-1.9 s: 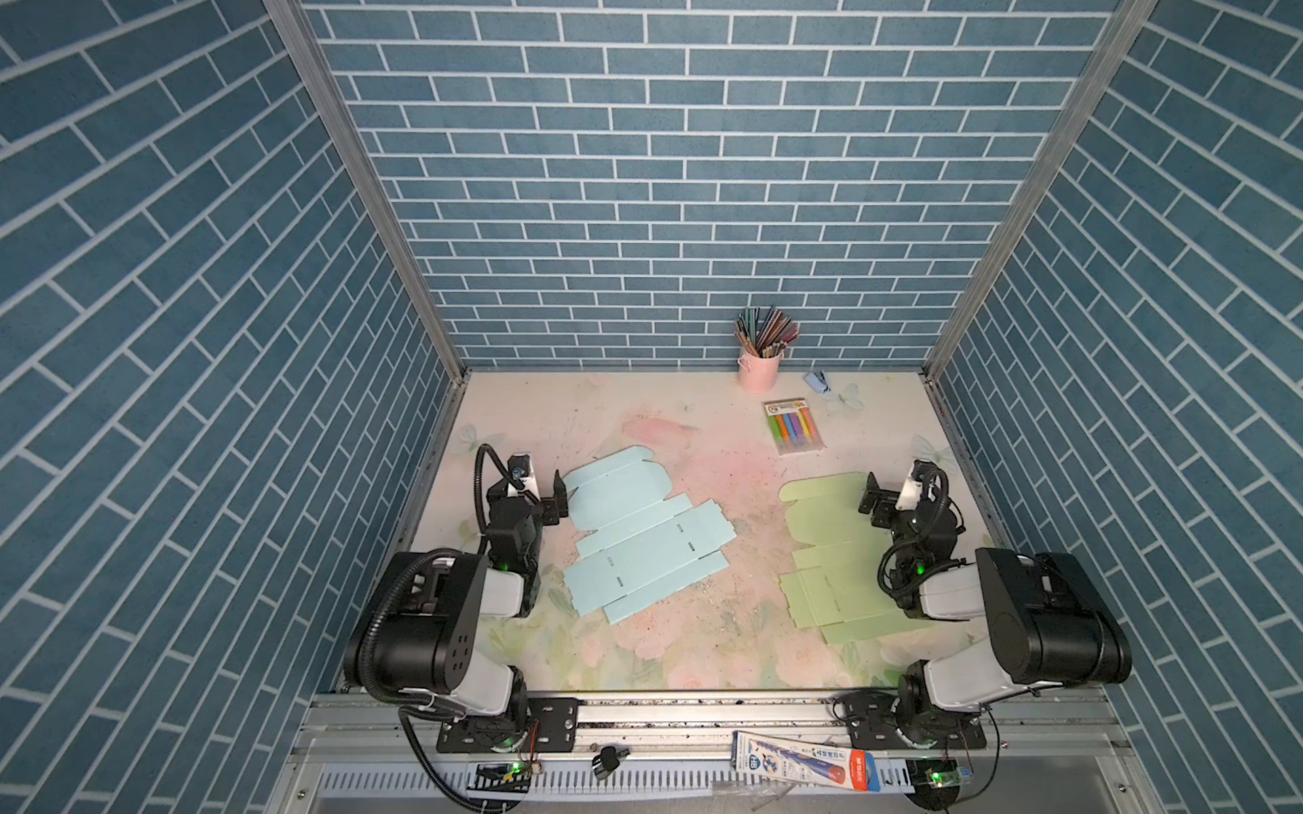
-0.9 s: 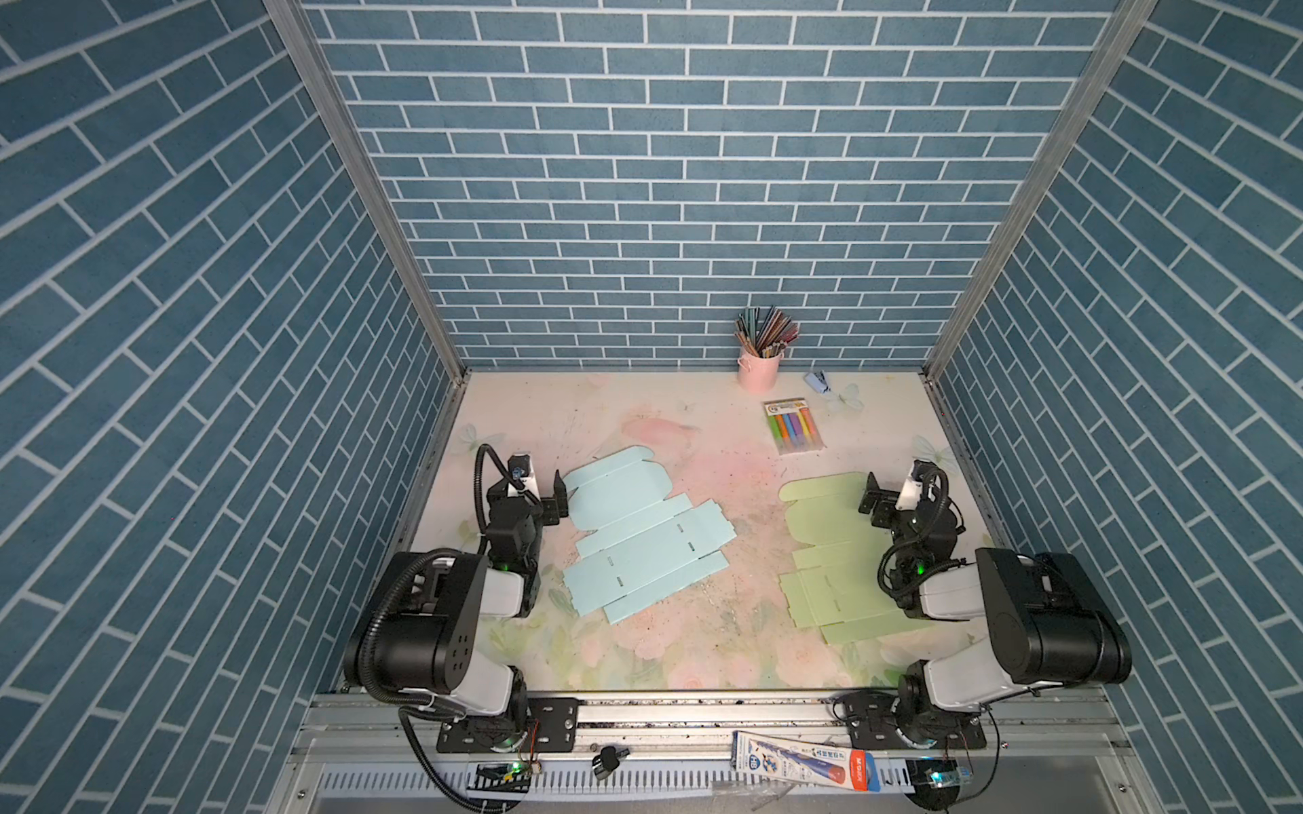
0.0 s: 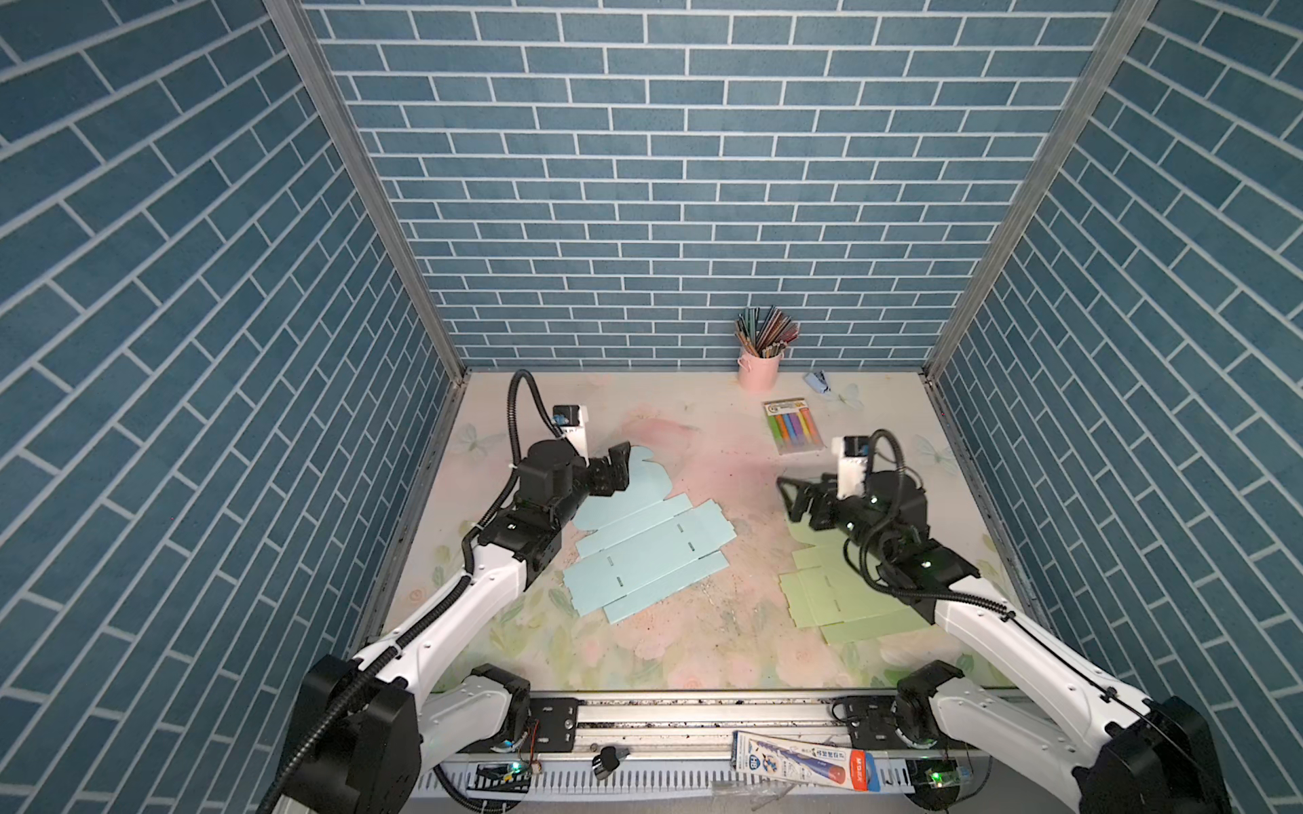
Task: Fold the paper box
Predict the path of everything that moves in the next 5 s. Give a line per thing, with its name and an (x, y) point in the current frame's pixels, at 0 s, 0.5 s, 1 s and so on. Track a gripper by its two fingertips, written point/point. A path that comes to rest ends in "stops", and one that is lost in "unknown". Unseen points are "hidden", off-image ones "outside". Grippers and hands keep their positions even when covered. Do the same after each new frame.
light blue paper box: (641, 535) (641, 535) (641, 535) (641, 535) (641, 535) (641, 535) (661, 537) (669, 542) (674, 545) (681, 555) (686, 562)
robot's left gripper: (586, 446)/(629, 447) (622, 547)/(660, 549) (641, 568)/(676, 572) (640, 549)/(674, 552) (579, 542)/(617, 535) (580, 558)/(617, 548) (625, 578)/(661, 574) (653, 587)/(689, 588) (640, 562)/(678, 563) (626, 546)/(665, 549) (623, 563)/(661, 566)
robot's right gripper: (779, 481)/(820, 479) (718, 583)/(744, 582) (707, 570)/(725, 570) (716, 557)/(733, 558) (708, 594)/(735, 588) (688, 588)/(710, 585) (701, 558)/(720, 560) (724, 550)/(735, 554) (733, 554)/(735, 554) (749, 551)/(752, 550) (744, 545)/(753, 543)

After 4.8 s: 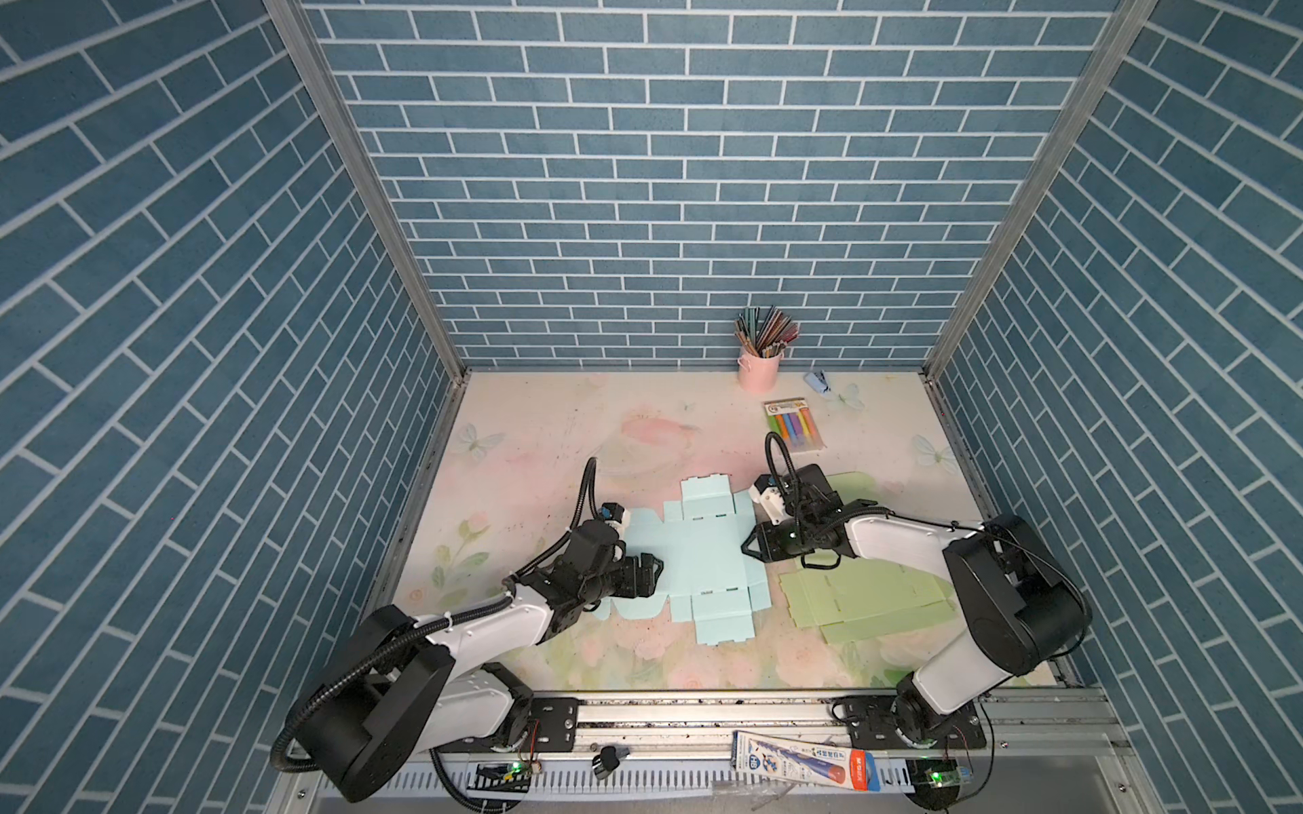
light blue paper box: (686, 562) (687, 561) (691, 563) (681, 582) (679, 592) (685, 589) stops
robot's left gripper: (623, 563)/(661, 566) (624, 563)/(662, 566) (629, 554)/(663, 557) (661, 507)/(661, 507) (678, 458)/(679, 458) (681, 476)/(682, 476) (694, 508)/(694, 508) (636, 497)/(636, 497) (627, 530)/(628, 530) (655, 540)/(656, 540) (666, 545)/(666, 545)
robot's right gripper: (744, 549)/(753, 547) (747, 545)/(752, 545) (756, 523)/(757, 523) (732, 535)/(733, 534) (726, 534)/(726, 533) (730, 528)/(731, 527) (732, 526)/(733, 525) stops

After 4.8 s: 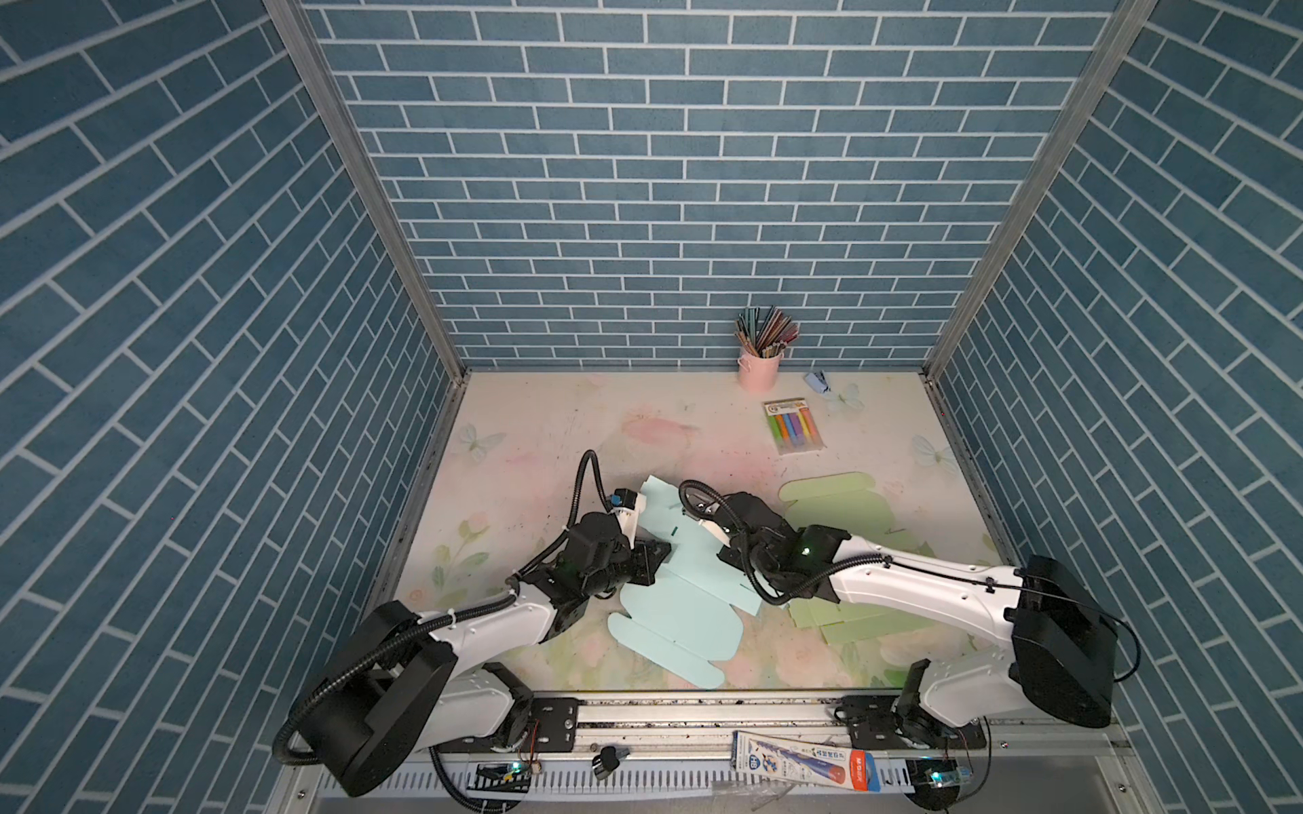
light blue paper box: (692, 586) (694, 586) (717, 588) (719, 594) (723, 603) (728, 611) (729, 617) (719, 623) (698, 635) (693, 633) (693, 624)
robot's left gripper: (669, 548)/(670, 548) (635, 524)/(635, 524) (611, 503)/(612, 503) (641, 510)/(642, 510) (659, 542)/(661, 542) (656, 575)/(662, 577) (659, 583)/(678, 593) (662, 577)/(676, 586) (663, 572)/(668, 575) (660, 567)/(665, 570) (665, 557)/(670, 561)
robot's right gripper: (728, 519)/(729, 518) (721, 518)/(721, 517) (721, 526)/(721, 525) (717, 530)/(717, 529) (714, 533)/(714, 532) (712, 545)/(712, 544) (711, 554)/(711, 553) (707, 563)/(707, 562) (698, 580)/(700, 568) (714, 535)/(733, 511) (688, 555)/(702, 541)

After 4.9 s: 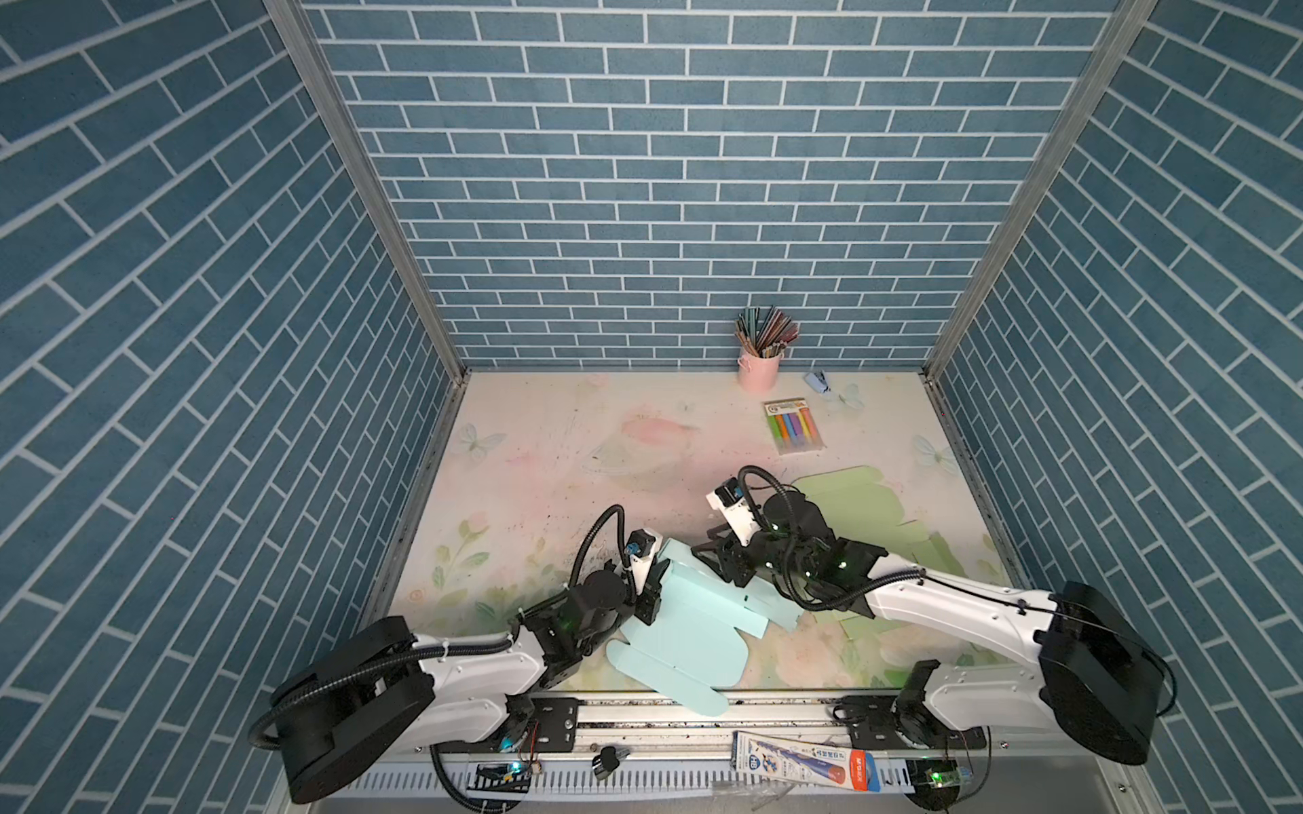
robot's left gripper: (664, 558)/(669, 562) (664, 557)/(672, 562) (668, 557)/(671, 558) (667, 559)/(672, 563) (669, 558)/(672, 560) (668, 564)/(674, 568) (669, 567)/(672, 569) (669, 564)/(672, 566) (670, 560)/(673, 562) (656, 550)/(659, 552) (639, 535)/(642, 536)
robot's right gripper: (693, 549)/(709, 534) (684, 557)/(689, 552) (683, 555)/(688, 552) (682, 554)/(686, 551) (685, 555)/(688, 553) (684, 562)/(687, 560) (688, 559)/(691, 558) (689, 559)/(691, 558) (690, 559)/(693, 558) (721, 536)/(725, 533) (746, 531)/(747, 531)

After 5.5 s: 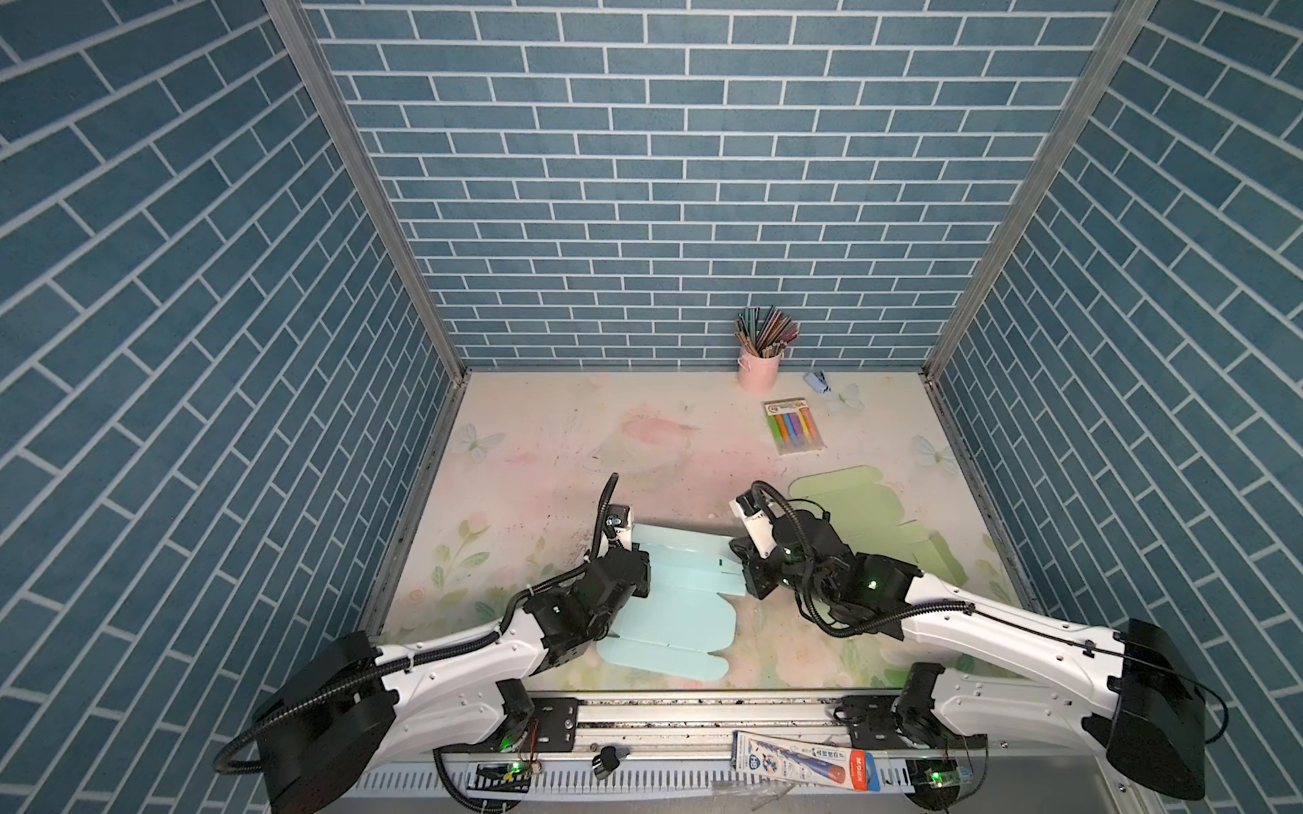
light blue paper box: (674, 600) (671, 582) (665, 564) (666, 564) (669, 568) (668, 569) (666, 568) (664, 568) (658, 577) (654, 588) (654, 588)
robot's left gripper: (634, 539)/(637, 540) (633, 534)/(636, 535) (619, 514)/(622, 514) (615, 500)/(618, 501) (623, 505)/(626, 505) (617, 502)/(620, 502) (618, 508)/(621, 508) (615, 514)/(618, 514) (608, 518)/(611, 518) (624, 526)/(626, 526) (628, 527)/(631, 528)
robot's right gripper: (732, 545)/(732, 545) (729, 549)/(730, 548) (729, 539)/(734, 534) (744, 531)/(748, 527) (727, 532)/(729, 528) (737, 540)/(738, 536) (718, 541)/(719, 537) (701, 530)/(702, 528) (755, 520)/(761, 512) (735, 541)/(739, 531) (701, 567)/(705, 556)

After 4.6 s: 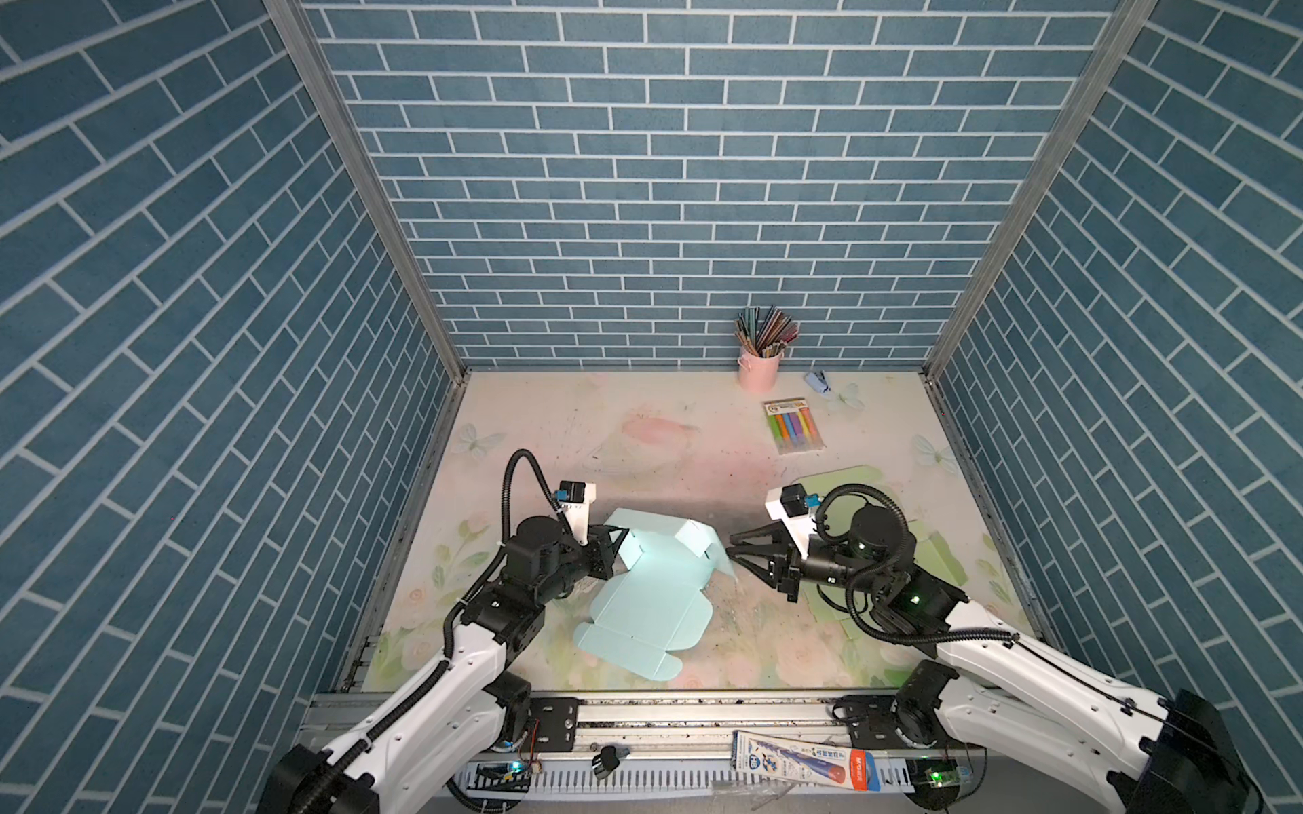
light blue paper box: (654, 590) (654, 587) (658, 580) (672, 582) (686, 582) (692, 582) (693, 583) (696, 586) (693, 605) (690, 623) (690, 627)
robot's left gripper: (625, 527)/(627, 527) (628, 527)/(631, 527) (619, 530)/(622, 530) (624, 538)/(627, 538) (636, 542)/(639, 542) (642, 540)/(645, 540) (645, 539)/(648, 539) (648, 538)/(651, 537) (657, 535)/(659, 536) (677, 552)/(680, 553) (682, 553)/(685, 555)
robot's right gripper: (726, 552)/(730, 541) (696, 562)/(700, 551) (683, 542)/(697, 527) (697, 527)/(708, 519) (714, 512)/(720, 509) (721, 505)/(724, 504) (723, 507)/(726, 506) (716, 521)/(736, 510) (714, 531)/(741, 506) (689, 544)/(706, 530) (687, 553)/(697, 546)

